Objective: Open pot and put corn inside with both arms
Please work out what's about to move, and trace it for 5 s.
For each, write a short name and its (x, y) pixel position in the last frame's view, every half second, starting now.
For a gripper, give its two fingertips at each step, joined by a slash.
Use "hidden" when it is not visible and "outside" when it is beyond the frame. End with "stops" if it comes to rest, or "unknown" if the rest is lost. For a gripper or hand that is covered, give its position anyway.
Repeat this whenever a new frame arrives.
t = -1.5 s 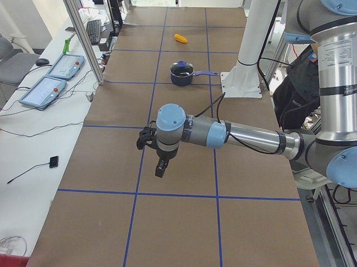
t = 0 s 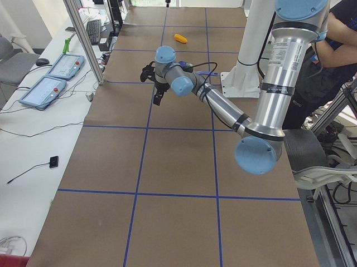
glass lid with blue knob: (182, 68) (182, 68) (182, 68) (182, 68) (182, 68) (182, 68) (182, 68) (182, 67) (181, 71) (177, 79) (174, 103)
robot's left gripper: (157, 106)/(164, 93) (172, 81)/(176, 71) (177, 68)/(180, 59) (178, 67)/(181, 59) (178, 69)/(181, 61) (178, 69)/(182, 61) (180, 69)/(183, 61) (179, 68)/(182, 63) (180, 66)/(184, 61) (174, 76)/(179, 72) (166, 102)/(173, 98)

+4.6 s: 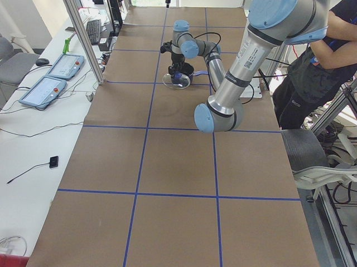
glass lid with blue knob: (176, 81) (173, 108) (170, 135) (169, 150) stops
robot's left gripper: (172, 80)/(177, 75) (166, 107)/(173, 102) (164, 138)/(173, 133) (164, 148)/(172, 143) (164, 149)/(173, 144) (151, 151)/(163, 141) (146, 173)/(155, 156) (148, 175)/(156, 157) stops
robot's right gripper: (168, 9)/(167, 4) (168, 9)/(167, 4) (167, 9)/(166, 4) (166, 9)/(165, 4) (166, 9)/(165, 4) (167, 9)/(165, 4) (168, 13)/(167, 8) (174, 28)/(175, 22) (176, 36)/(178, 31) (175, 41)/(177, 36) (175, 42)/(176, 39)

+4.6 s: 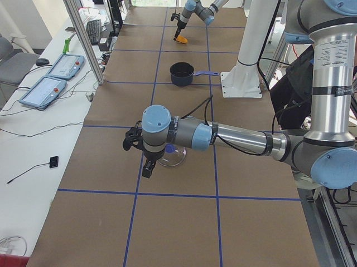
yellow corn cob: (181, 39) (180, 39) (179, 44) (178, 52) (177, 59) (179, 73) stops
robot's left gripper: (149, 174)/(157, 156) (149, 174)/(158, 155) (150, 174)/(158, 155) (150, 174)/(158, 156) (150, 175)/(158, 156) (151, 176)/(158, 157) (159, 188)/(164, 168) (165, 194)/(170, 174) stops
robot's right gripper: (175, 41)/(177, 37) (174, 42)/(175, 40) (164, 47)/(165, 45) (165, 56)/(166, 56) (171, 62)/(172, 61) (169, 54)/(170, 51) (155, 34)/(157, 29) (155, 13)/(154, 8) (171, 3)/outside (179, 4)/outside (181, 5)/outside

